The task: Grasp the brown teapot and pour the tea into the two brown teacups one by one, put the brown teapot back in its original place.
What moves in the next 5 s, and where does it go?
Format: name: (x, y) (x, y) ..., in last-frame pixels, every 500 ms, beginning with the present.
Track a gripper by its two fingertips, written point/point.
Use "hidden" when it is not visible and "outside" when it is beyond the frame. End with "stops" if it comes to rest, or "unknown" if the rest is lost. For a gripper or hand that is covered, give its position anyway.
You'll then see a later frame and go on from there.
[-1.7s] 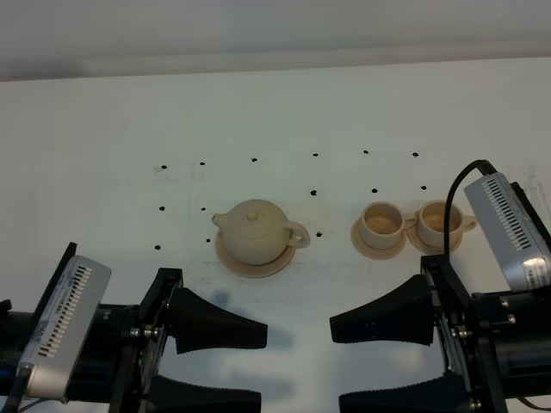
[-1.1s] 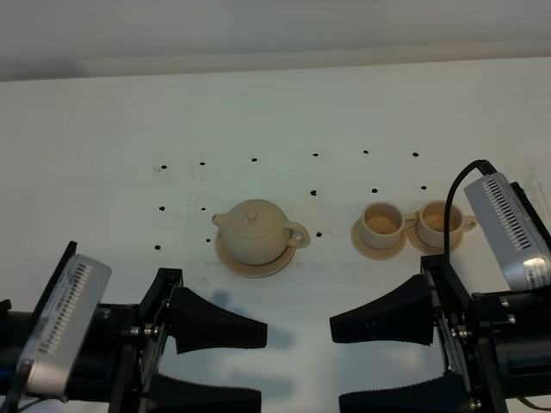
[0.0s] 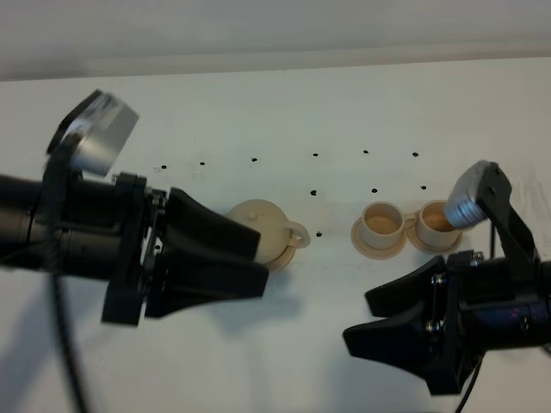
left gripper: (259, 242)/(267, 281) (243, 205)/(261, 239) (232, 177)/(257, 207) (232, 178)/(257, 208) (232, 179)/(257, 210) (234, 178)/(258, 210) (265, 185)/(284, 211) (296, 192)/(310, 212) (310, 205)/(324, 221) (307, 224)/(324, 240) (304, 237)/(324, 254)

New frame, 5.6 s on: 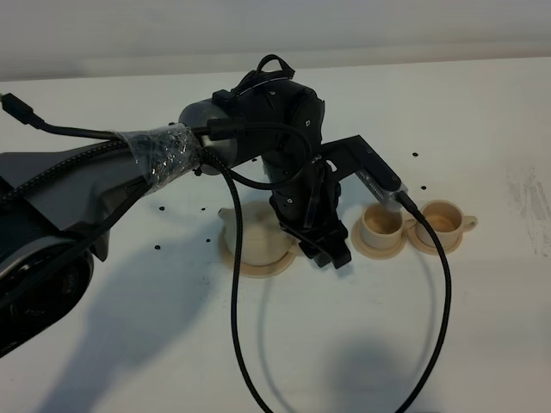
left gripper: (300, 245)/(322, 265) (273, 254)/(304, 278) (268, 255)/(299, 278) (263, 257)/(293, 279) (261, 260)/(292, 284) (282, 259)/(319, 282) (263, 266)/(304, 283) (244, 273)/(289, 284) (231, 276)/(278, 285) (225, 274)/(271, 281) (231, 275)/(275, 281)

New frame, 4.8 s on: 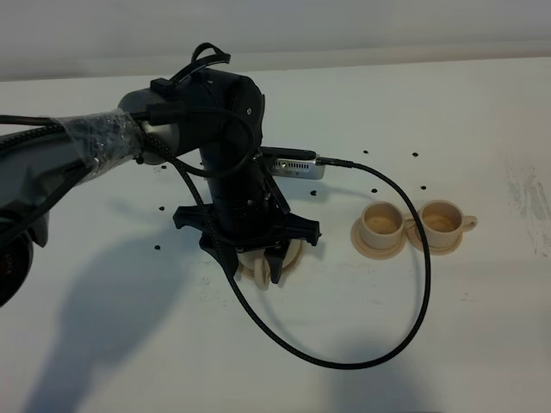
brown teapot: (265, 240) (265, 240) (265, 240) (267, 239) (271, 232) (283, 200) (310, 167) (337, 154) (363, 147) (370, 143) (377, 143)
left gripper: (230, 277)/(275, 283) (233, 273)/(275, 277) (240, 271)/(271, 274) (248, 272)/(266, 274) (252, 264)/(265, 266) (254, 233)/(263, 237) (272, 187)/(278, 193) (295, 162)/(299, 169) (321, 145)/(324, 153) (329, 136)/(330, 144) (338, 129)/(337, 137)

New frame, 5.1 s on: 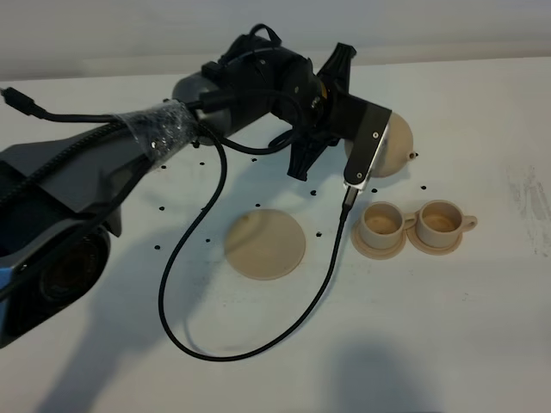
brown teapot: (379, 144) (403, 152) (411, 156) (415, 159) (417, 161) (420, 160) (426, 158) (432, 156) (437, 155) (438, 157) (446, 163)
left gripper: (340, 128)/(338, 136) (367, 130)/(364, 137) (377, 133)/(373, 139) (382, 135)/(378, 142) (384, 137)/(380, 143) (388, 135)/(383, 141) (397, 132)/(392, 138) (406, 129)/(400, 135) (414, 127)/(408, 132) (417, 128)/(410, 133) (429, 133)/(421, 138)

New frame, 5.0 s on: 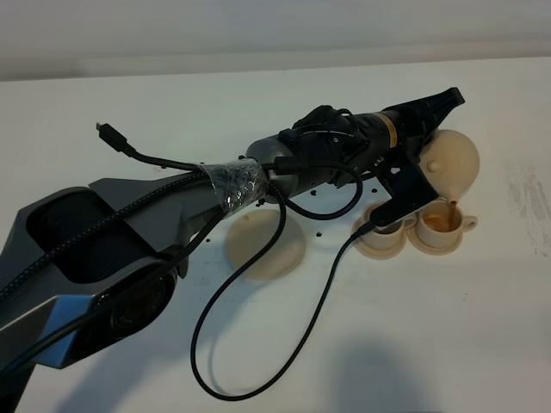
brown teapot: (447, 163) (442, 163) (444, 162) (447, 161) (449, 161) (449, 161) (449, 161) (446, 163) (440, 161) (417, 142) (419, 161)
left gripper: (429, 133)/(421, 138) (428, 133)/(420, 138) (431, 133)/(424, 137) (435, 132)/(427, 136) (437, 132)/(429, 135) (438, 132)/(430, 135) (439, 132)/(431, 134) (436, 133)/(429, 136) (426, 131)/(418, 135) (393, 116)/(386, 121) (382, 140)/(378, 147)

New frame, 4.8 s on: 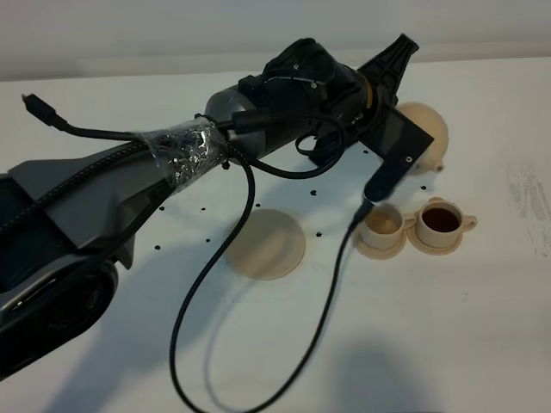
brown teapot: (414, 137) (431, 213) (433, 263) (417, 284) (405, 277) (362, 210) (340, 188) (326, 182) (329, 175) (342, 169) (343, 171)
left gripper: (381, 114)/(376, 120) (385, 196)/(383, 204) (386, 261)/(387, 270) (373, 291)/(377, 299) (362, 283)/(366, 291) (319, 215)/(324, 223) (299, 190)/(302, 198) (286, 178)/(288, 186) (291, 166)/(291, 174) (307, 154)/(304, 162) (309, 151)/(305, 158)

